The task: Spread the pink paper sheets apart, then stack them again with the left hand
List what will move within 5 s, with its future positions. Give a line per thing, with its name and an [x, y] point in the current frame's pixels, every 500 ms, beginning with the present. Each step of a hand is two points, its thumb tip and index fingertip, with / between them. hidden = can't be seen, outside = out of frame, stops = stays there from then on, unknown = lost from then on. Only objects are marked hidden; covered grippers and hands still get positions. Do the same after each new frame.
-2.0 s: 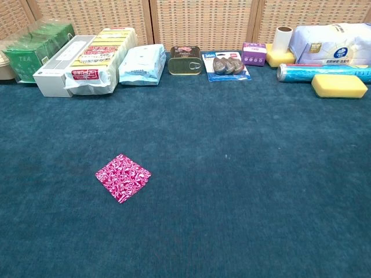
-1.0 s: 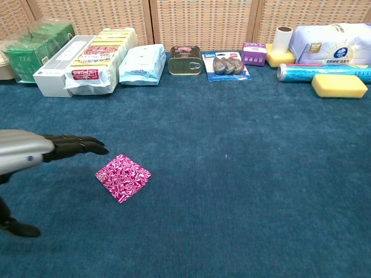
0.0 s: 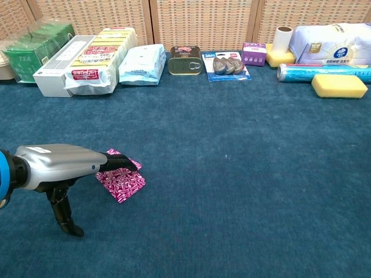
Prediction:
pink patterned paper sheet: [117, 167] [90, 160] [90, 160] [90, 160] [83, 160] [57, 156] [56, 156] [55, 156] hidden [55, 156] [55, 156]
pink patterned paper sheet: [121, 179] [121, 179] [121, 179] [121, 179] [121, 179] [121, 179] [121, 179] [122, 176] [123, 170] [123, 170] [121, 165]
silver and black robot hand: [82, 234]/[136, 170] [58, 222]/[108, 159] [30, 218]/[80, 156] [47, 217]/[101, 150] [52, 222]/[102, 159] [32, 220]/[82, 157] [54, 237]/[112, 168] [76, 239]/[132, 172] [82, 219]/[131, 156] [86, 221]/[140, 154] [93, 234]/[146, 169]

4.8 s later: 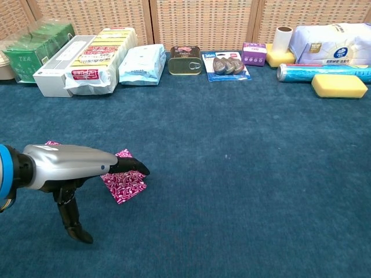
pink patterned paper sheet: [123, 169] [118, 158] [107, 150] stops
silver and black robot hand: [91, 241]/[148, 173] [95, 223]/[143, 162] [84, 198]/[126, 140] [92, 192]/[137, 137] [98, 192]/[141, 147] [103, 192]/[135, 160] [107, 190]/[130, 166] [106, 189]/[130, 166] [102, 188]/[140, 155] [103, 188]/[141, 157] [107, 188]/[137, 164]

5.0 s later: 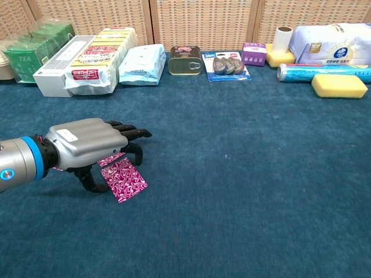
pink patterned paper sheet: [124, 180] [122, 182] [122, 166] [105, 148] [74, 149] [50, 150] [52, 154] stops
silver and black robot hand: [107, 188]/[137, 164] [106, 189]/[132, 167] [105, 174]/[130, 151] [89, 156]/[112, 133] [59, 157]/[81, 134] [35, 159]/[56, 136] [37, 164]/[57, 141] [39, 163]/[57, 140] [40, 164]/[59, 138] [51, 157]/[77, 125] [71, 152]/[101, 118]

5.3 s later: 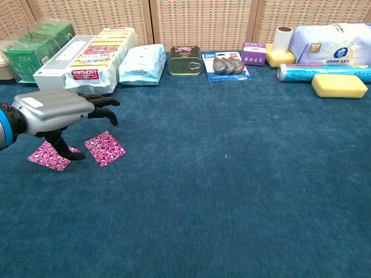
pink patterned paper sheet: [105, 149] [105, 149] [104, 149] [94, 149] [63, 143] [51, 148] [50, 151] stops
silver and black robot hand: [83, 156]/[115, 124] [85, 159]/[116, 128] [88, 160]/[116, 133] [80, 157]/[101, 136] [49, 152]/[70, 128] [36, 157]/[56, 134] [37, 161]/[54, 138] [41, 161]/[56, 139] [40, 161]/[56, 139] [40, 160]/[56, 138] [38, 157]/[59, 123]

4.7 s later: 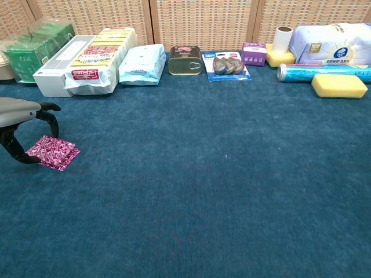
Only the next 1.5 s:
silver and black robot hand: [39, 160]/[56, 137] [37, 154]/[61, 113] outside outside

